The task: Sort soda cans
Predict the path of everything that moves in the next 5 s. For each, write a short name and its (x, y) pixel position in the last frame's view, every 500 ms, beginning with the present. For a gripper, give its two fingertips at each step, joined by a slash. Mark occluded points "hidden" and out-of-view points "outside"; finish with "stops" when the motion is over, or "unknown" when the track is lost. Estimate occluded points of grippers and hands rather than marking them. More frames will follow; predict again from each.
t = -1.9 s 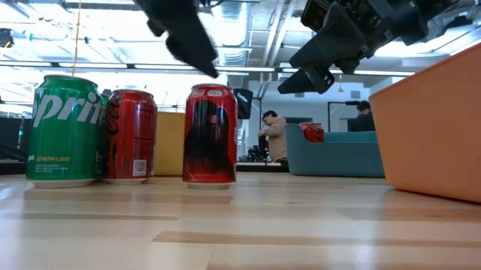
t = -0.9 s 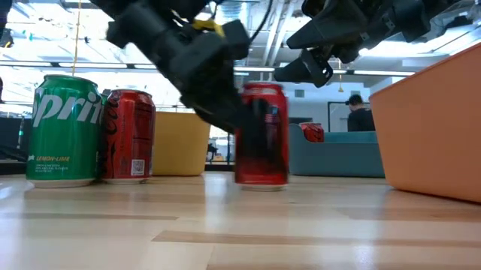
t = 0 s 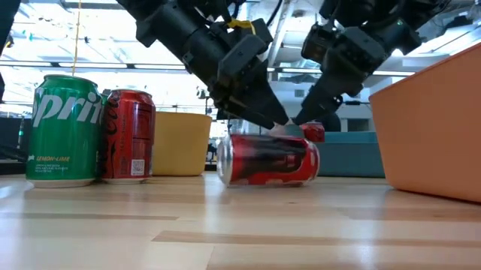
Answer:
red Coca-Cola can: (268, 160) (262, 161) (269, 162) (265, 158) (288, 76) (289, 43) (285, 22) (283, 14) (285, 16) (293, 28) (313, 57)
robot's left gripper: (272, 127)/(284, 122) (256, 127)/(261, 116) (253, 187)/(260, 186) (253, 174)/(259, 174) (281, 95)/(291, 85) (298, 44)/(310, 25) (294, 38)/(306, 18) (297, 20)/outside (296, 27)/(307, 4) (296, 29)/(306, 6) (267, 59)/(283, 40)
robot's right gripper: (303, 106)/(297, 123) (313, 106)/(296, 119) (322, 107)/(306, 122) (324, 107)/(310, 125) (332, 32)/(314, 61) outside/(318, 10) outside/(307, 12) outside/(310, 4) outside/(284, 3) outside outside/(302, 8)

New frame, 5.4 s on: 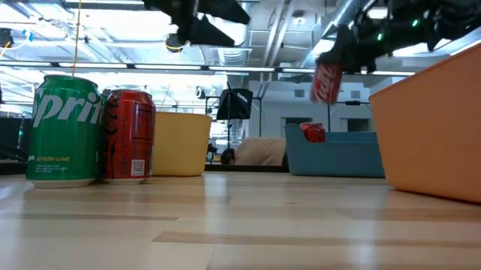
red Coca-Cola can: (327, 79) (337, 122) (337, 139) (337, 147) stops
red Coke Zero can with black lettering: (128, 137) (128, 137) (128, 137) (128, 137) (128, 137) (128, 137) (128, 137) (128, 137) (129, 137) (191, 132) (257, 127)
robot's left gripper: (236, 42)/(249, 20) (214, 23)/(228, 4) (210, 29)/(225, 12) (207, 30)/(222, 12) (205, 33)/(220, 15) (178, 68)/(186, 60) (142, 101)/(137, 93) (135, 107)/(128, 93) (144, 124)/(140, 114) (193, 109)/(191, 96) (270, 116)/(273, 108)
robot's right gripper: (317, 61)/(329, 69) (327, 105)/(341, 111) (324, 122)/(338, 126) (323, 127)/(339, 131) (322, 125)/(341, 129) (320, 76)/(335, 87) (328, 43)/(336, 61) (328, 42)/(335, 61) (328, 41)/(335, 62) (324, 45)/(326, 64) (318, 60)/(316, 82)

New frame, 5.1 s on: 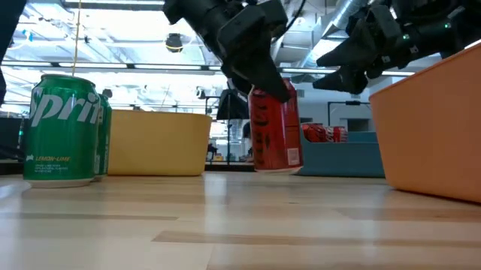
red Coke Zero can with black lettering: (275, 126) (263, 133) (253, 139) (257, 139) (276, 141) (284, 141) (304, 116) (329, 89) (341, 123) (338, 134) (334, 144)
robot's left gripper: (281, 109)/(286, 100) (267, 108)/(269, 98) (233, 97)/(231, 86) (232, 135)/(237, 135) (248, 126)/(254, 123) (256, 122)/(264, 117) (245, 86)/(256, 77) (195, 51)/(206, 44) (164, 46)/(175, 42) stops
robot's right gripper: (316, 64)/(313, 86) (307, 78)/(307, 97) (291, 74)/(286, 97) (271, 83)/(267, 105) (273, 103)/(270, 121) (278, 116)/(276, 128) (293, 90)/(295, 101) (319, 71)/(329, 78) (329, 97)/(342, 103) (329, 101)/(342, 107) (322, 120)/(335, 124)

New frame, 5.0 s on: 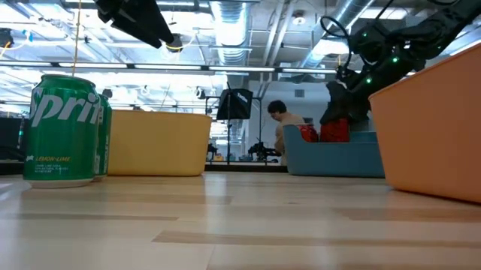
green Sprite can: (62, 131) (62, 131) (62, 131) (62, 131) (62, 131) (62, 131) (62, 131) (62, 131) (65, 130) (74, 128) (80, 127)
green Sprite can: (85, 137) (85, 137) (85, 137) (85, 137) (85, 137) (85, 137) (85, 137) (94, 137) (101, 137) (120, 138) (169, 139)
robot's left gripper: (162, 45)/(173, 40) (162, 45)/(173, 40) (155, 37)/(162, 33) (131, 37)/(137, 35) (123, 30)/(123, 30) (87, 95)/(87, 95) (77, 130)/(77, 130) (93, 142)/(93, 142) (110, 141)/(110, 141) (127, 145)/(127, 145) (167, 152)/(167, 152)
robot's right gripper: (322, 120)/(335, 124) (319, 121)/(336, 126) (321, 99)/(336, 107) (336, 44)/(340, 59) (339, 37)/(338, 38) (333, 37)/(333, 37) (330, 38)/(330, 38) (330, 38)/(330, 38) (332, 32)/(332, 32) (330, 26)/(330, 26) (327, 30)/(326, 30)

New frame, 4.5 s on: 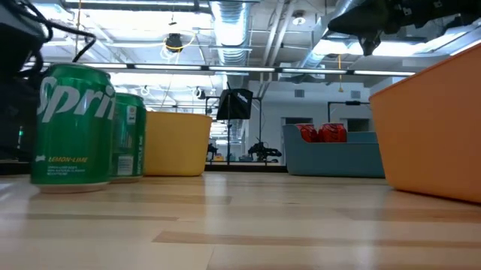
green Sprite can: (120, 138) (169, 139) (235, 138) (266, 137) (272, 137) (271, 137) (269, 137) (296, 92) (353, 32) (403, 84) (415, 124)
robot's left gripper: (127, 145)/(127, 145) (167, 152)/(167, 152) (233, 145)/(233, 145) (268, 147)/(268, 147) (268, 149)/(268, 149) (268, 149)/(268, 149) (268, 149)/(268, 149) (258, 137)/(258, 137) (255, 141)/(255, 141) (260, 130)/(260, 130) (249, 112)/(249, 112)
robot's right gripper: (330, 26)/(330, 26) (327, 30)/(326, 30) (300, 62)/(300, 67) (287, 66)/(278, 88) (279, 83)/(265, 99) (276, 100)/(261, 115) (274, 103)/(264, 114) (300, 54)/(288, 71) outside/(347, 24) (414, 36)/(396, 60) (412, 97)/(399, 111)

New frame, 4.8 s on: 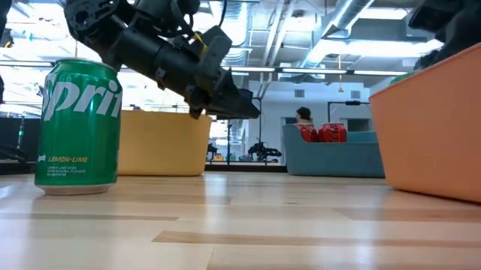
green Sprite can: (80, 127) (80, 127) (80, 127) (79, 126) (79, 126) (90, 127) (121, 129) (159, 130) (202, 132) (212, 132) (212, 132)
robot's left gripper: (258, 114)/(258, 114) (234, 90)/(234, 90) (191, 22)/(190, 11) (126, 69)/(118, 53) (79, 92)/(54, 73) (81, 109)/(52, 85) (105, 132)/(86, 109) (151, 152)/(133, 148) (194, 148)/(188, 151) (186, 161)/(183, 163) (183, 123)/(180, 112)
robot's right gripper: (417, 80)/(402, 96) (406, 101)/(392, 113) (410, 91)/(388, 109) (412, 10)/(383, 46) outside/(383, 34) outside/(381, 26) outside/(381, 25) outside/(380, 24) outside/(385, 21) outside/(385, 23) (379, 12)/(361, 39)

